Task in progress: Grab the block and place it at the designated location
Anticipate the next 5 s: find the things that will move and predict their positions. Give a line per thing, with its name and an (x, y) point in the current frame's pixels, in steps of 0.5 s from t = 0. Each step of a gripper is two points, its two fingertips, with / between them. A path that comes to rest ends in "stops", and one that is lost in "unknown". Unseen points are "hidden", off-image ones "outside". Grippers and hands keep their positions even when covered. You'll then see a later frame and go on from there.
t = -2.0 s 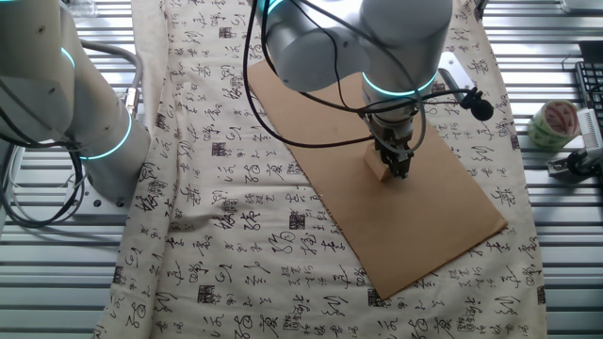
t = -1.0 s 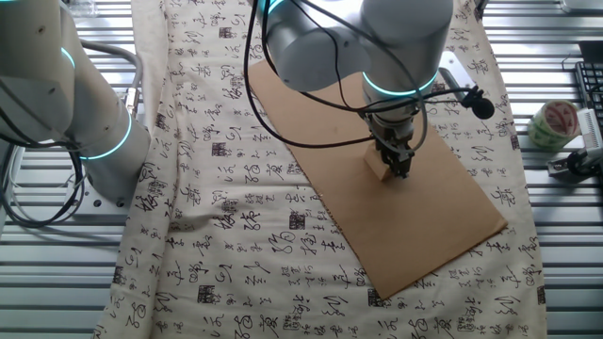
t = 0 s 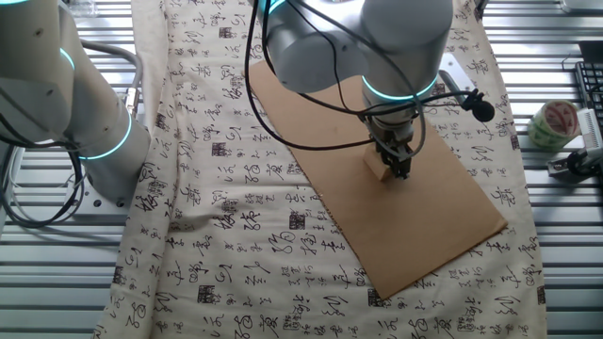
gripper: (381, 147)/(395, 172) (380, 144)/(397, 175) (378, 138)/(399, 178) (379, 135)/(400, 176) (378, 121)/(399, 164) (375, 107)/(393, 152) stops

